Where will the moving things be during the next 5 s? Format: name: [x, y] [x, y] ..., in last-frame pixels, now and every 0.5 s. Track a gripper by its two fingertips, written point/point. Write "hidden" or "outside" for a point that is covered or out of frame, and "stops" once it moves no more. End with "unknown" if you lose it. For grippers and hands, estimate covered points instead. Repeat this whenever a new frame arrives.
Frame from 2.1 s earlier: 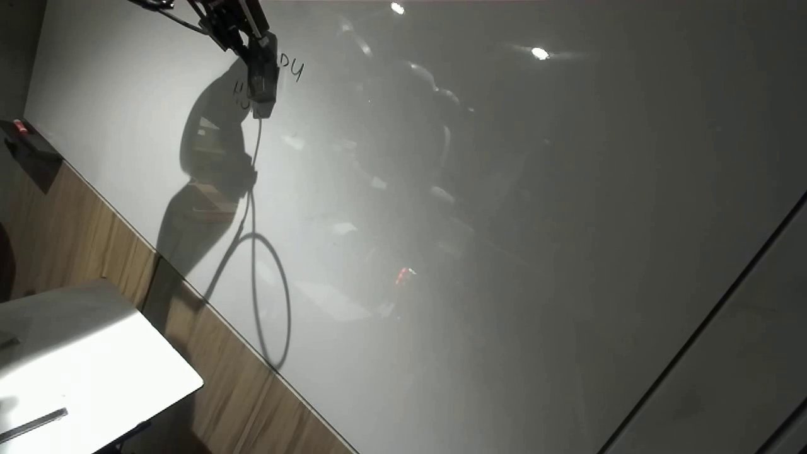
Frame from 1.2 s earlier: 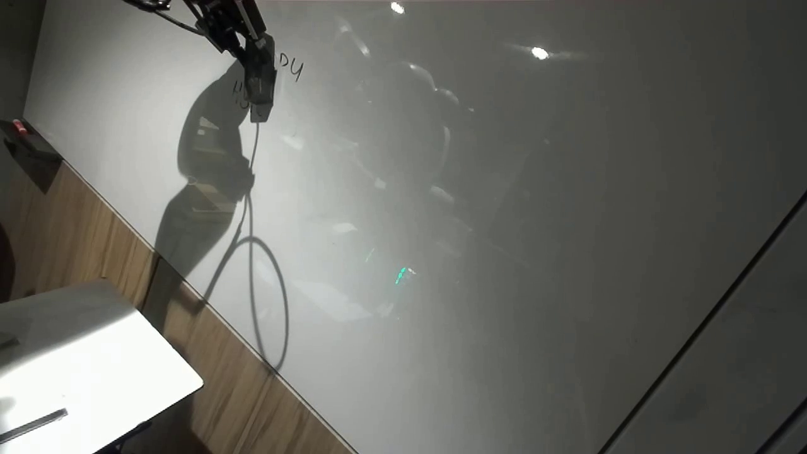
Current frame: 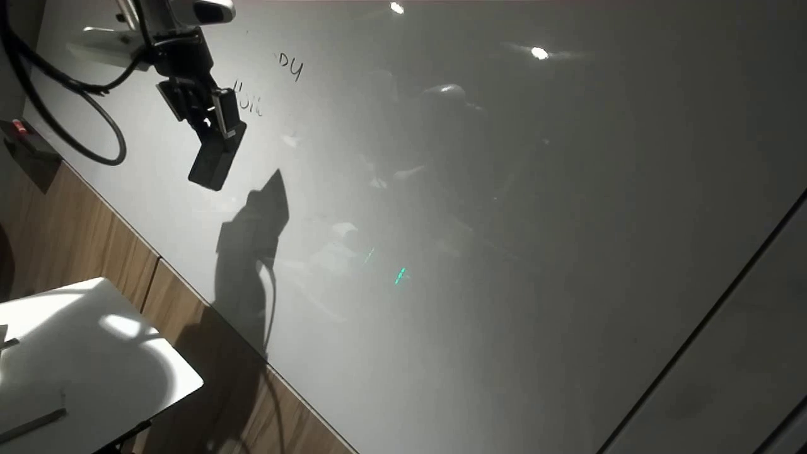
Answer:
black whiteboard eraser: [217, 154] [260, 121] [282, 95] [297, 68] [298, 44] [274, 72] [257, 107] [249, 137] [247, 133] [251, 102] [255, 71]
gripper: [231, 151]/[211, 146] [277, 115]/[257, 111] [292, 100]/[272, 97] [313, 58]/[293, 57] [310, 37]/[290, 36] [285, 69]/[266, 66] [267, 105]/[248, 101] [263, 138]/[244, 133] [256, 142]/[238, 137] [260, 114]/[242, 109] [265, 67]/[246, 63]

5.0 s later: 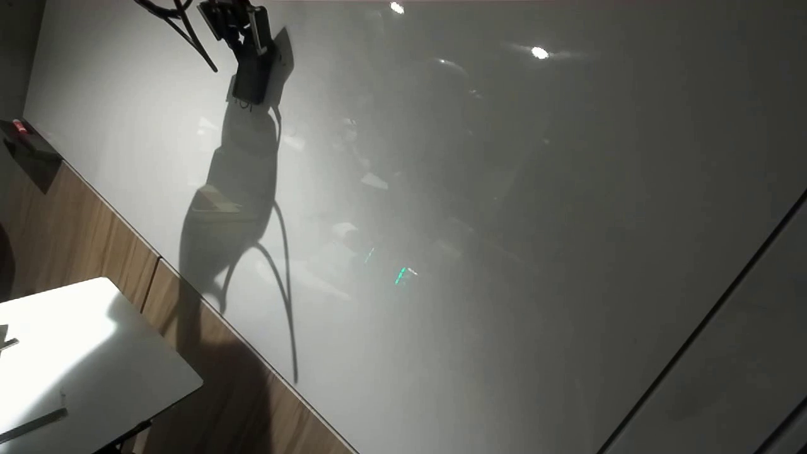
black whiteboard eraser: [255, 71] [230, 93] [233, 146] [233, 146] [244, 83] [230, 71] [227, 83] [240, 105] [263, 129] [275, 112] [295, 38]
gripper: [265, 67]/[246, 63] [239, 91]/[221, 86] [245, 147]/[227, 141] [244, 147]/[227, 142] [255, 79]/[238, 76] [236, 54]/[218, 51] [237, 88]/[220, 85] [249, 101]/[233, 98] [273, 127]/[257, 124] [282, 128]/[266, 126] [303, 28]/[286, 29]

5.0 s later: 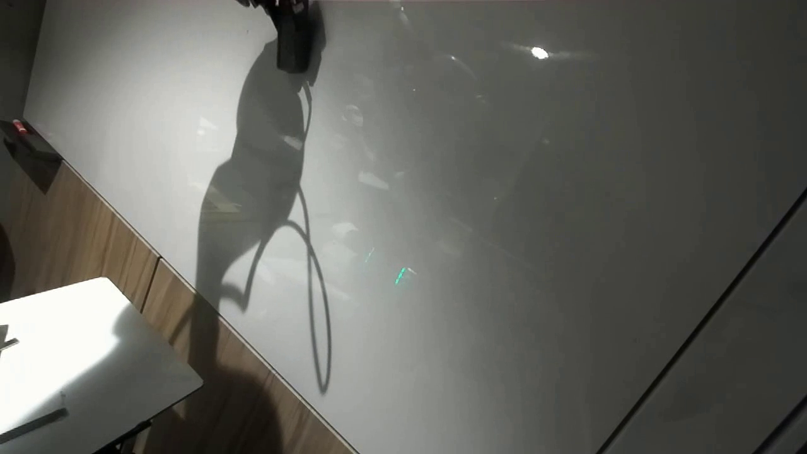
black whiteboard eraser: [295, 38] [270, 24] [264, 38] [282, 52] [299, 94] [269, 158] [208, 223] [146, 288] [115, 324] [111, 335] [107, 343]
gripper: [303, 28]/[286, 29] [268, 13]/[250, 14] [273, 33]/[255, 34] [293, 43]/[276, 45] [329, 83]/[311, 86] [263, 145]/[247, 142] [197, 197]/[179, 192] [148, 276]/[128, 267] [145, 328]/[124, 318] [139, 334]/[119, 323] [133, 339]/[106, 320]

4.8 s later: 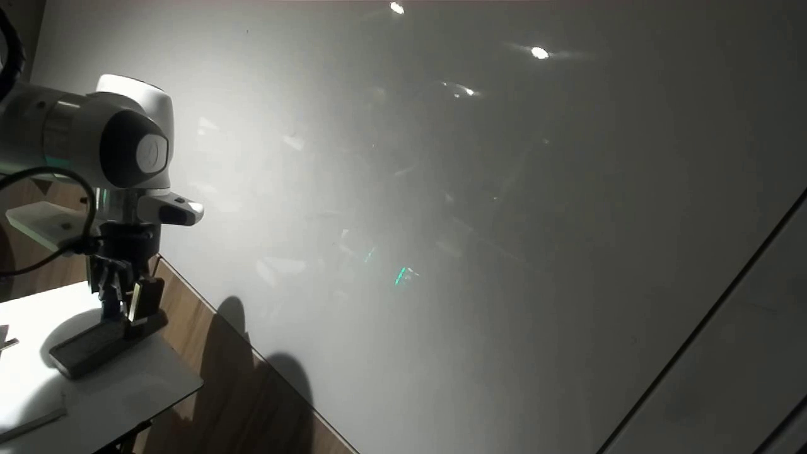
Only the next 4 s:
gripper: [136, 337]/[114, 323] [142, 329]/[112, 305] [173, 282]/[140, 260] [187, 217]/[148, 201] [185, 141]/[137, 126] [167, 125]/[111, 104] [152, 132]/[90, 110] stops

